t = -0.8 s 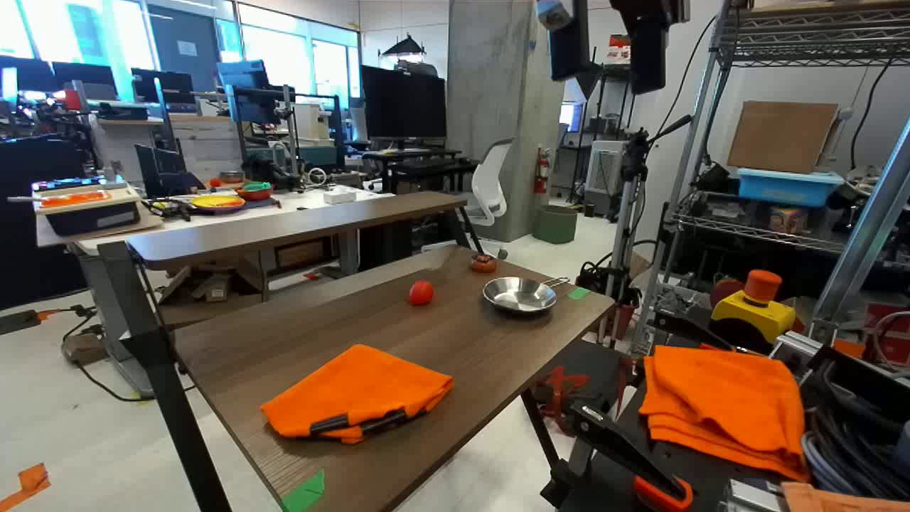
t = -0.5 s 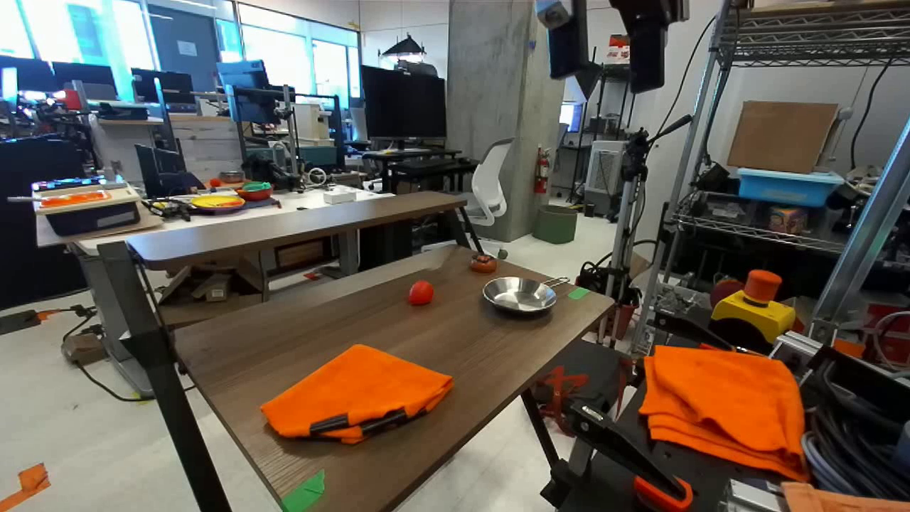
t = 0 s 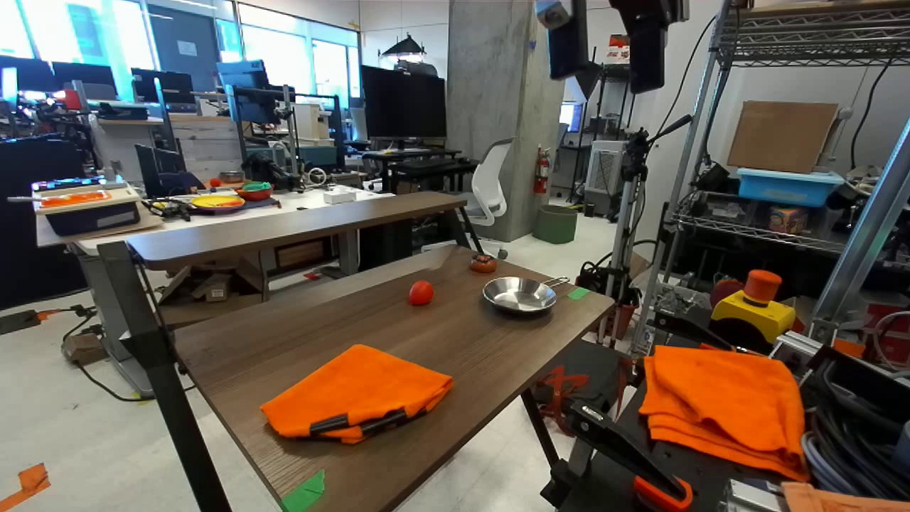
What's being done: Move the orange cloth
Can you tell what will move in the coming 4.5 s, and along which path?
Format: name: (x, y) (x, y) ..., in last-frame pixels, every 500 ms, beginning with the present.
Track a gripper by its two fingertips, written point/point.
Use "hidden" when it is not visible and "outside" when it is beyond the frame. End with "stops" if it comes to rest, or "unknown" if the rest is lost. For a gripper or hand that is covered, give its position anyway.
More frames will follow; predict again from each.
orange cloth with black tape: (358, 393) (358, 393) (358, 393) (358, 393) (359, 391) (360, 387) (362, 383) (391, 356) (426, 334) (438, 329)
gripper: (646, 89)/(575, 77) (556, 137)/(467, 133) (437, 210)/(350, 223) (407, 272)/(334, 298) (404, 328)/(337, 364) (405, 340)/(343, 378) (402, 364)/(342, 404) (424, 323)/(372, 353) (469, 292)/(426, 317) (461, 289)/(417, 319)

